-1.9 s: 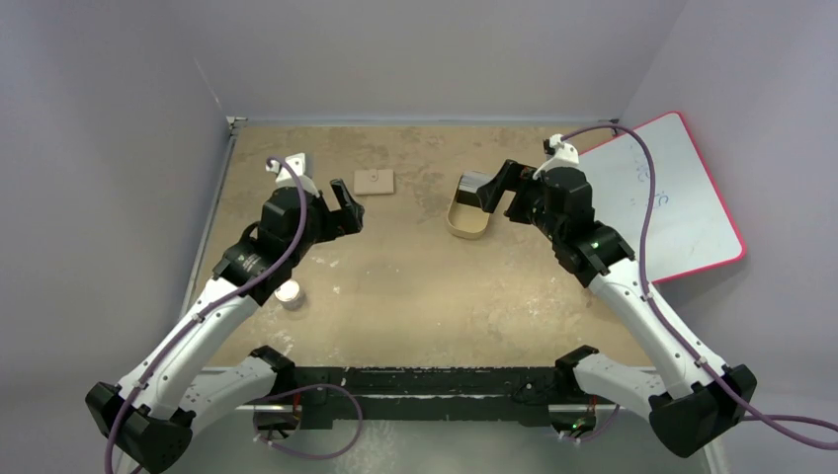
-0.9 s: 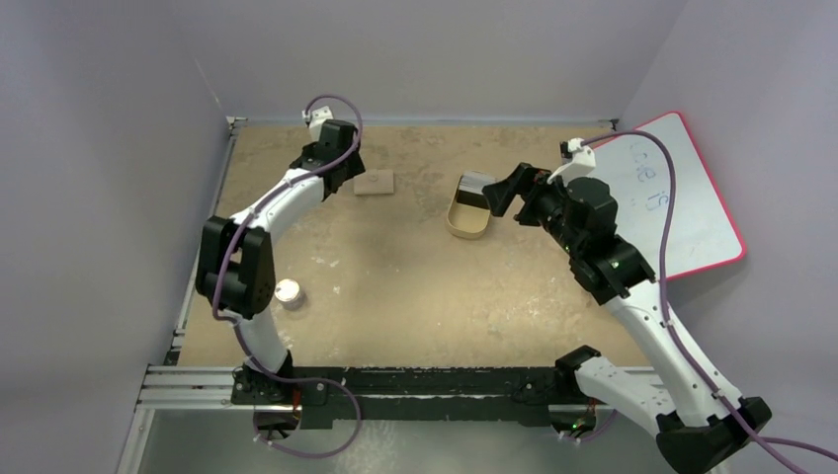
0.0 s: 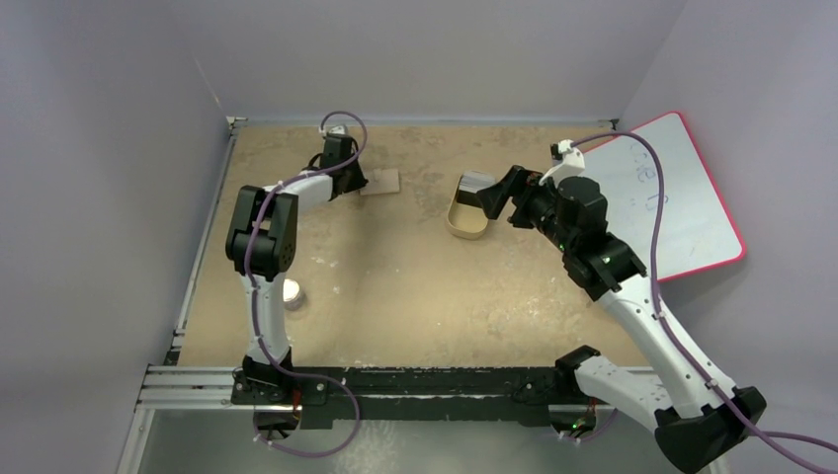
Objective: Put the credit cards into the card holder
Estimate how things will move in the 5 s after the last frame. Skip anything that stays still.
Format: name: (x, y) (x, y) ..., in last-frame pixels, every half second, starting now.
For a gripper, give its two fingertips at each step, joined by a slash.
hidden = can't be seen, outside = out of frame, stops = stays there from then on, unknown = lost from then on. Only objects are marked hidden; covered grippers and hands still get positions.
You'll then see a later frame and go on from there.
beige card holder with clear sleeves: (380, 182) (386, 212) (391, 242) (411, 279) stops
robot's left gripper: (360, 183)/(364, 182) (376, 191)/(377, 190) (382, 225)/(383, 225) (396, 257)/(401, 256) (342, 226)/(356, 223) (298, 225)/(325, 217) (288, 223)/(315, 214) (290, 225)/(316, 216) (290, 225)/(316, 216) (293, 227)/(319, 218) (324, 251)/(347, 243)
robot's right gripper: (480, 192)/(512, 197) (482, 208)/(513, 215) (471, 220)/(500, 222) (456, 245)/(479, 245) (419, 269)/(434, 265) (406, 265)/(420, 261) (409, 269)/(420, 265) (405, 277)/(415, 273) (411, 273)/(411, 273) (427, 259)/(427, 259) (411, 251)/(411, 251)

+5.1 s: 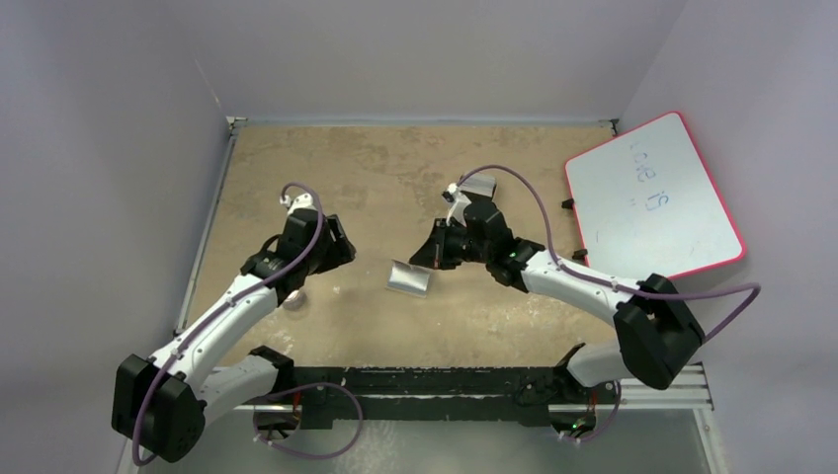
beige card holder with clear sleeves: (410, 276) (413, 286) (421, 284) (420, 287) (425, 285) stops
robot's left gripper: (332, 257)/(353, 249) (342, 259)/(358, 252) (374, 267)/(387, 263) (378, 282)/(395, 276) (380, 292)/(394, 285) (387, 291)/(398, 285) (389, 287)/(400, 282) (387, 284)/(398, 277) (388, 290)/(400, 282) (392, 292)/(402, 283) (372, 257)/(381, 246)
robot's right gripper: (412, 258)/(412, 258) (411, 270)/(411, 270) (443, 259)/(443, 259) (456, 265)/(456, 265) (465, 279)/(465, 279) (469, 278)/(474, 279) (444, 257)/(455, 258) (440, 278)/(447, 277) (441, 276)/(446, 276) (434, 274)/(447, 272) (409, 287)/(435, 279)

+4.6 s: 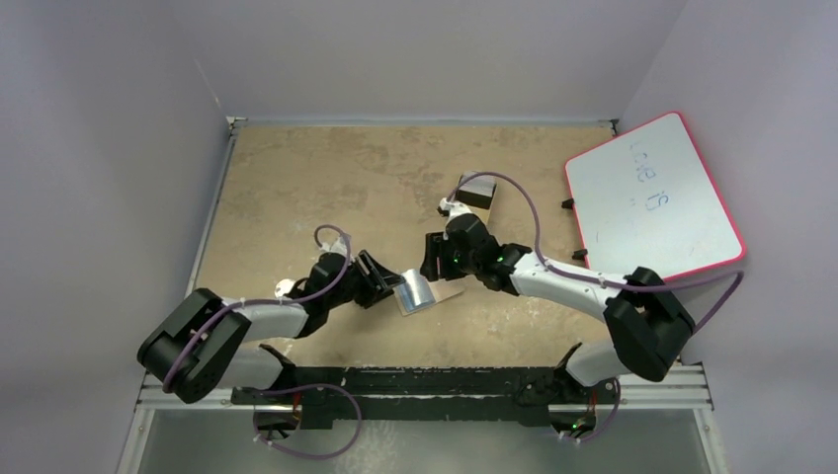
robot's left gripper: (393, 288)/(403, 278) (357, 258)/(368, 246) (346, 269)/(360, 258) (369, 283)/(380, 275) (389, 286)/(400, 275) (393, 284)/(404, 273) (398, 268)/(404, 260) (406, 263)/(407, 263) (404, 271)/(405, 270) (400, 282)/(401, 281) (400, 281)/(401, 280)
robot's right gripper: (422, 270)/(440, 267) (408, 286)/(435, 278) (407, 285)/(428, 279) (429, 280)/(433, 279) (429, 276)/(432, 276) (430, 269)/(431, 269) (428, 265)/(429, 266) (429, 265)/(436, 267) (453, 226)/(471, 229) (470, 197)/(488, 194) (469, 193)/(486, 176)

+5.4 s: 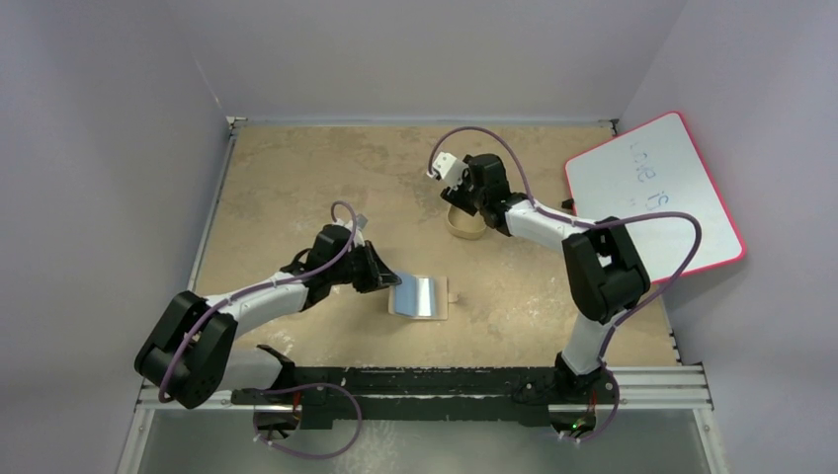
beige oval tray: (471, 206) (472, 205) (473, 203) (474, 201) (474, 200) (474, 198) (476, 196) (477, 195) stops
robot's right gripper: (466, 195)/(479, 175) (470, 196)/(481, 177) (477, 186)/(482, 177) (480, 180)/(481, 179) (473, 170)/(478, 163) (470, 193)/(483, 174) (477, 185)/(484, 173) (479, 182)/(483, 176) (480, 181)/(483, 177) (481, 181)/(481, 181) (460, 174)/(460, 174)

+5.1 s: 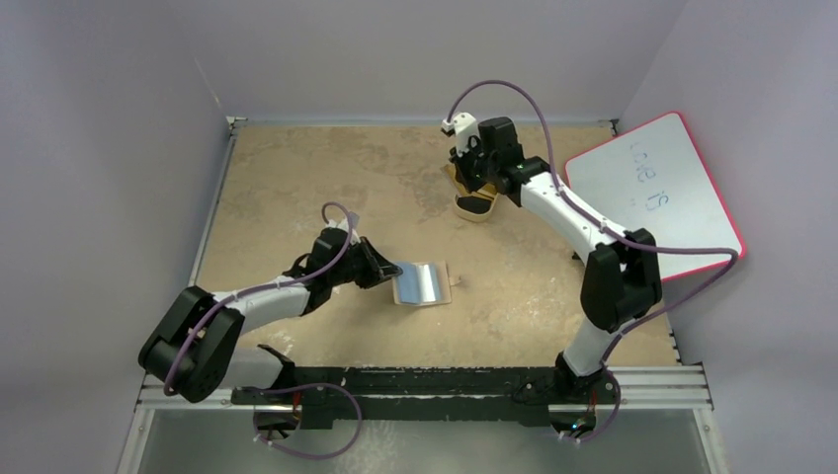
gold credit card: (466, 181) (473, 188) (479, 195) (479, 197) (478, 197) (479, 190) stops
robot's right gripper: (458, 176)/(458, 176) (473, 185)/(473, 185) (485, 182)/(485, 182) (474, 186)/(488, 178) (479, 194)/(485, 191) (483, 187)/(484, 187) (485, 188)/(490, 185) (489, 183)/(492, 182) (492, 176)/(492, 176) (484, 177)/(495, 171) (487, 182)/(489, 180)

